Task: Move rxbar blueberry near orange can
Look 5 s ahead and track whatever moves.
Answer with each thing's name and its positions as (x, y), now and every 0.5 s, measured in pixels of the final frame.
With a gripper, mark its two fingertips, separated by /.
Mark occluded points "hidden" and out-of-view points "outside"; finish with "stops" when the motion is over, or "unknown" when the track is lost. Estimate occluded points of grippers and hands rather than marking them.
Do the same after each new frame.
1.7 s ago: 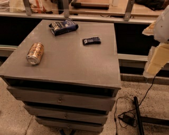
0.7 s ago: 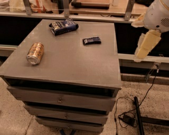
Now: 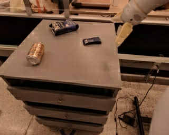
dark blue rxbar blueberry bar: (92, 41) (92, 41) (92, 41) (92, 41) (92, 41) (92, 41) (92, 41) (92, 41) (92, 42) (92, 43) (93, 45)
robot gripper with yellow fingers: (116, 46)/(111, 20) (112, 46)/(109, 23) (107, 46)/(106, 26) (102, 47)/(103, 28) (95, 46)/(98, 28) (91, 45)/(94, 28) (92, 46)/(95, 29) (91, 45)/(92, 33) (91, 43)/(91, 36) (93, 39)/(92, 35) (97, 31)/(95, 28)

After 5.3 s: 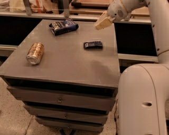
dark blue rxbar blueberry bar: (93, 45) (93, 45) (93, 45) (93, 45) (93, 45) (93, 45) (93, 45) (93, 45) (94, 43) (94, 39) (91, 39)
robot gripper with yellow fingers: (97, 28)/(95, 26) (96, 31)/(94, 28) (95, 39)/(92, 28) (95, 46)/(93, 25) (95, 49)/(92, 27) (96, 51)/(92, 30) (95, 52)/(93, 34) (94, 49)/(92, 39) (94, 46)/(93, 38) (94, 42)/(93, 34) (91, 42)/(90, 33)

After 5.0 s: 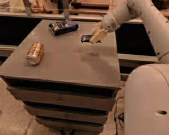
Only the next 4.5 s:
dark blue rxbar blueberry bar: (91, 39) (83, 41) (72, 44) (63, 48) (57, 49) (55, 52) (54, 53) (54, 52) (54, 55) (54, 55)
robot gripper with yellow fingers: (91, 42)/(90, 33) (83, 44)/(83, 35) (72, 48)/(72, 39) (62, 51)/(62, 42) (57, 53)/(57, 44) (54, 55)/(54, 47) (52, 56)/(53, 47) (53, 56)/(54, 44) (56, 60)/(60, 39) (60, 56)/(65, 33)

